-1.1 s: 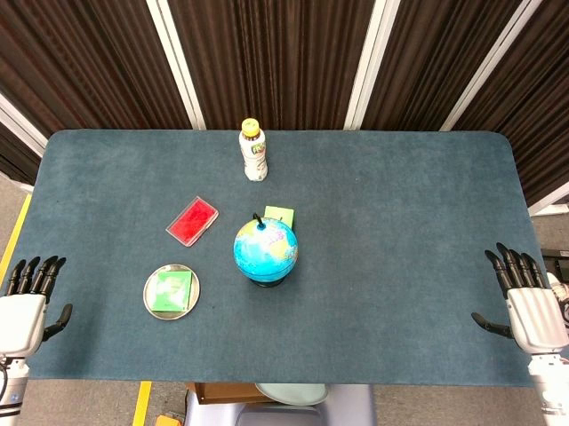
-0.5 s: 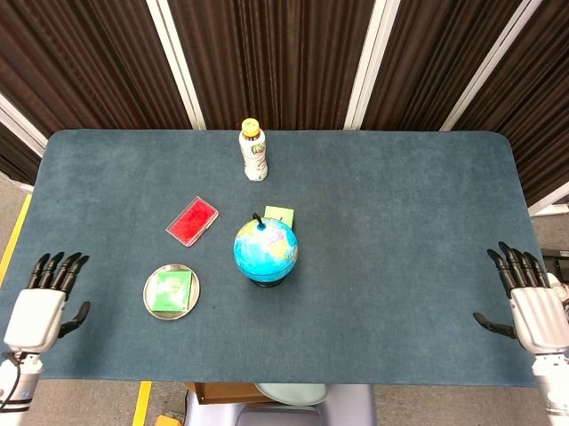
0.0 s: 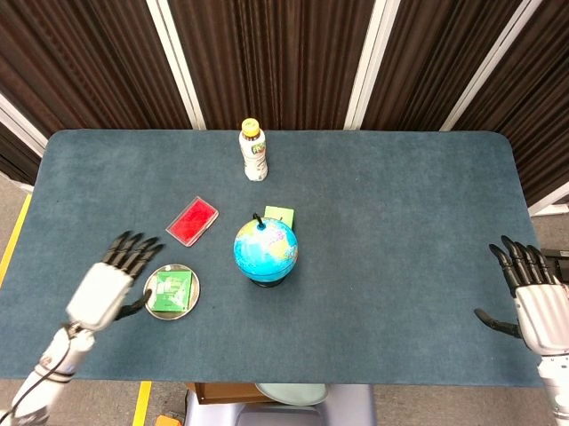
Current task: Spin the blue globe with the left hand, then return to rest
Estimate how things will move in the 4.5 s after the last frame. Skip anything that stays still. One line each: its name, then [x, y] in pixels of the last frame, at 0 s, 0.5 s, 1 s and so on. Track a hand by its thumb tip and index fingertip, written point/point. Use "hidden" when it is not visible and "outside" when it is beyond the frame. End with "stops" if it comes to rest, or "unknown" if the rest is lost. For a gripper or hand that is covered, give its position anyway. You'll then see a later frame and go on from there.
left hand: [149, 290]/[164, 245] [248, 281]/[276, 237] [277, 273]/[305, 228] [272, 262]/[297, 219] [241, 264]/[265, 219] [258, 277]/[284, 232] [275, 271]/[302, 226] [255, 270]/[278, 223] [235, 274]/[255, 226] [152, 275]/[155, 224]

